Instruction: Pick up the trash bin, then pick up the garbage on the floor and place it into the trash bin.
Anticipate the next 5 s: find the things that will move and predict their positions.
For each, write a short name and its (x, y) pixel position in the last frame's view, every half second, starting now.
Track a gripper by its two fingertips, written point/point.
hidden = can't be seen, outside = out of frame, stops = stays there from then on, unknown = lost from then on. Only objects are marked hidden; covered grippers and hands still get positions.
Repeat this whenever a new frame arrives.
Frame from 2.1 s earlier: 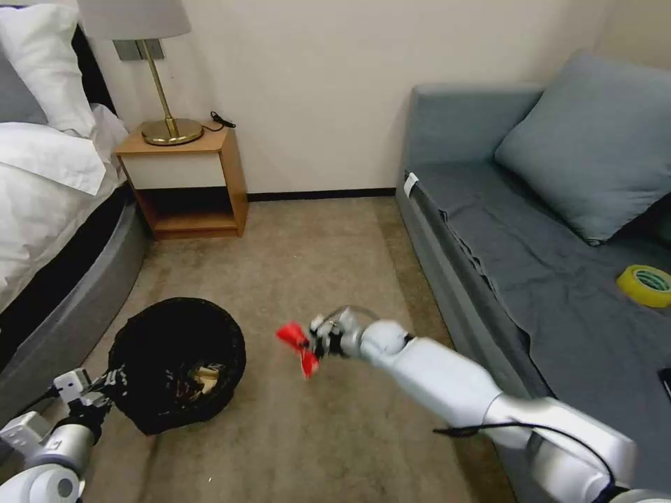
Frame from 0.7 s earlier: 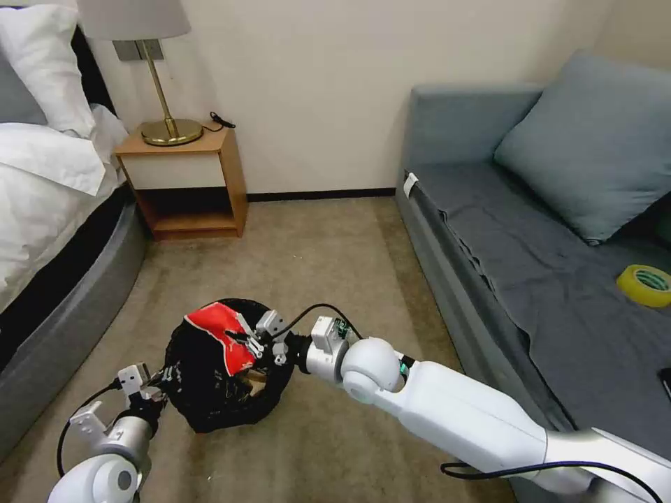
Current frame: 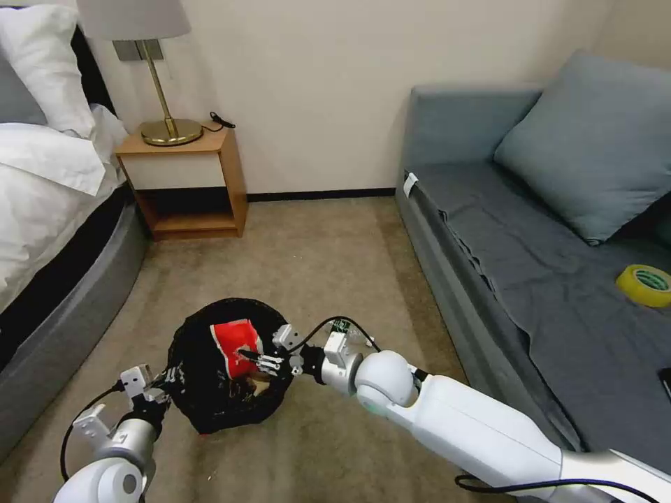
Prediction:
red and white paper carton: (237, 347) (223, 368) (222, 372) (221, 371) (219, 369) (219, 369) (220, 371) (219, 371) (218, 372) (216, 369) (209, 368)
clear plastic bottle with green label: (348, 332) (348, 332) (348, 332) (348, 332) (348, 332) (348, 332) (348, 332) (349, 349) (350, 367) stops
robot's left gripper: (182, 358)/(184, 358) (179, 357)/(180, 357) (184, 356)/(186, 355) (181, 354)/(183, 353) (179, 352)/(181, 351) (180, 352)/(182, 352) (181, 353)/(183, 353) (181, 355)/(183, 354) (180, 355)/(182, 355) (179, 351)/(181, 351) (169, 354)/(171, 354)
robot's right gripper: (259, 334)/(246, 353) (315, 308)/(284, 341) (394, 309)/(355, 333) (437, 314)/(389, 326) (457, 329)/(406, 338) (468, 331)/(416, 340) (461, 334)/(410, 344) (456, 336)/(405, 347) (446, 337)/(396, 348) (413, 328)/(373, 346) (377, 317)/(351, 339)

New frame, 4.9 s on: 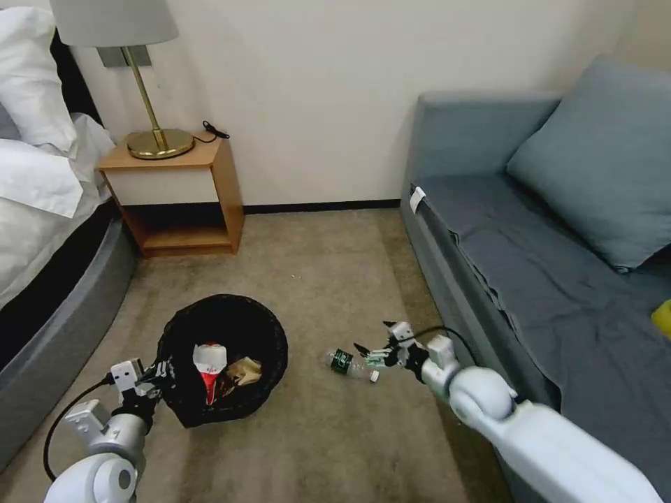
trash bin with black liner: (222, 361) (216, 363) (209, 367) (204, 371) (200, 373) (198, 374) (195, 374) (200, 372) (210, 368) (220, 364) (226, 363)
red and white paper carton: (210, 368) (204, 371) (198, 375) (194, 378) (191, 381) (188, 381) (185, 381) (190, 379) (200, 376) (211, 372) (216, 371)
clear plastic bottle with green label: (350, 366) (350, 366) (350, 366) (351, 365) (352, 364) (352, 364) (351, 364) (322, 344) (276, 311) (229, 278) (198, 303)
robot's left gripper: (171, 352)/(172, 351) (162, 358)/(164, 357) (159, 358)/(161, 358) (152, 363)/(153, 362) (150, 366)/(152, 365) (148, 366)/(150, 365) (144, 367)/(146, 366) (142, 366)/(144, 366) (158, 358)/(159, 358) (174, 354)/(175, 353) (177, 355)/(178, 354)
robot's right gripper: (383, 323)/(355, 344) (367, 341)/(348, 365) (363, 350)/(349, 375) (349, 358)/(337, 384) (351, 357)/(338, 383) (358, 352)/(343, 377) (352, 360)/(345, 371) (347, 335)/(343, 340) (339, 256)/(334, 260) (255, 256)/(248, 263) (181, 318)/(173, 327)

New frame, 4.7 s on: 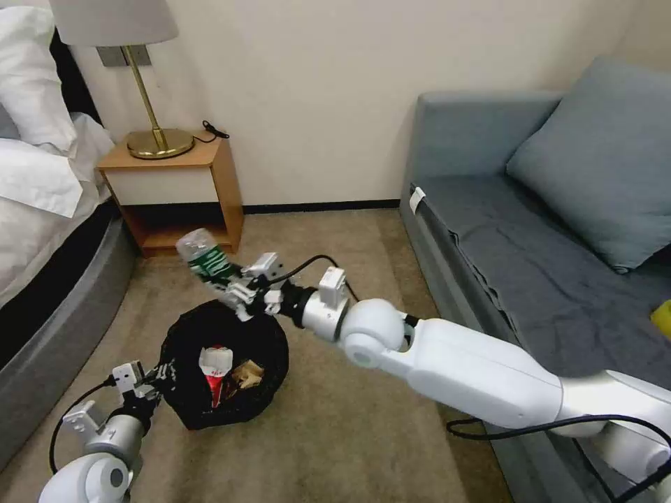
trash bin with black liner: (224, 363) (227, 363) (228, 363) (229, 364) (230, 369) (231, 373) (232, 375) (236, 369) (240, 365) stops
red and white paper carton: (215, 371) (217, 372) (220, 373) (222, 374) (226, 377) (229, 382) (229, 384) (229, 380) (230, 377) hidden hidden
clear plastic bottle with green label: (211, 265) (190, 328) (190, 362) (204, 377) (211, 386) (213, 389) (214, 390) (231, 378) (243, 370) stops
robot's left gripper: (175, 354)/(176, 353) (177, 355)/(178, 355) (180, 355)/(182, 355) (182, 356)/(184, 355) (182, 360)/(183, 359) (186, 366)/(187, 365) (186, 374)/(190, 372) (171, 370)/(194, 362) (173, 340)/(214, 340) (207, 347)/(253, 344) (240, 346)/(289, 345)
robot's right gripper: (223, 267)/(216, 275) (182, 338)/(175, 348) (206, 356)/(192, 376) (244, 334)/(215, 374) (335, 270)/(298, 297) (413, 280)/(369, 297) (452, 306)/(402, 320) (460, 323)/(409, 336) (472, 329)/(418, 337) (499, 338)/(438, 341) (503, 332)/(442, 335)

